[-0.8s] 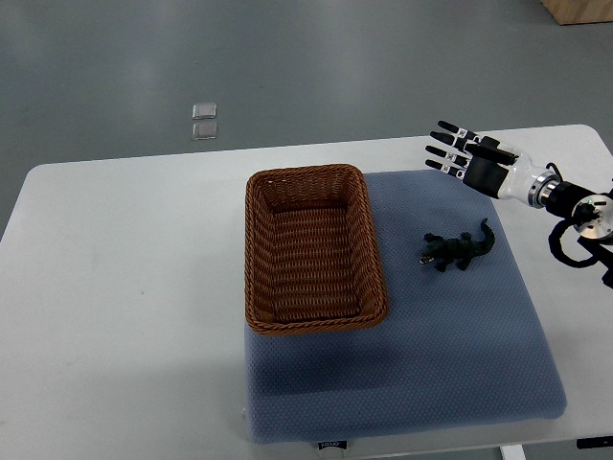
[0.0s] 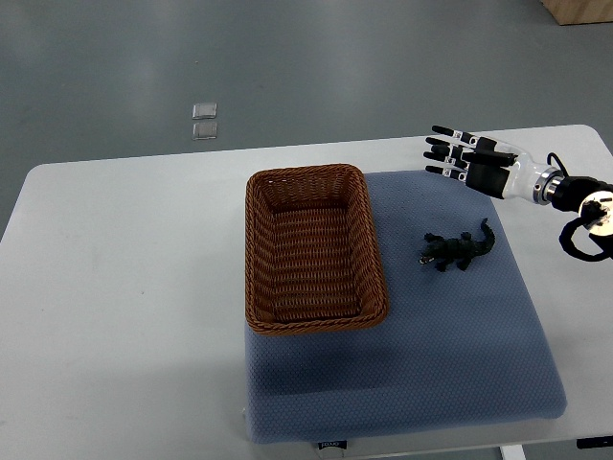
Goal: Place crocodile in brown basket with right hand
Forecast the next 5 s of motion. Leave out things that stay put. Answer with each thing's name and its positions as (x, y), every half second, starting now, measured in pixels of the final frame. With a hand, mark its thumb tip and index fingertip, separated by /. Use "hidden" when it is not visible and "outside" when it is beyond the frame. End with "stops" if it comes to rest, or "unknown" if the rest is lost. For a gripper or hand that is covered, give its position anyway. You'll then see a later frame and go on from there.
dark toy crocodile: (459, 248) (459, 248) (459, 248) (459, 248) (459, 248) (459, 248) (459, 248) (455, 246) (452, 239) (453, 228) (449, 220)
white and black robot hand: (463, 156)/(432, 127) (443, 169)/(418, 126) (423, 181)/(403, 124) (451, 230)/(394, 180) (478, 248)/(415, 203) (482, 257)/(420, 216) (478, 263)/(420, 221) (474, 259)/(423, 235) (469, 252)/(430, 231) (466, 241)/(435, 222) (463, 233)/(432, 216)

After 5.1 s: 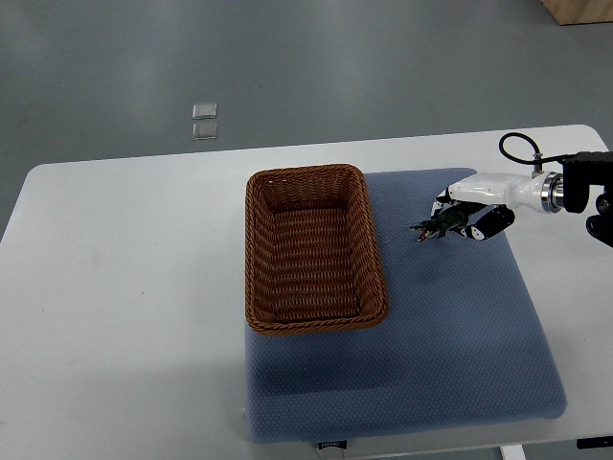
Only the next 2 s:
dark toy crocodile: (448, 218) (428, 190) (335, 194) (337, 213) (339, 233)
white and black robot hand: (463, 231)/(432, 215) (442, 204)/(412, 185) (350, 205)/(318, 187) (356, 187)/(331, 155) (362, 168)/(344, 123)

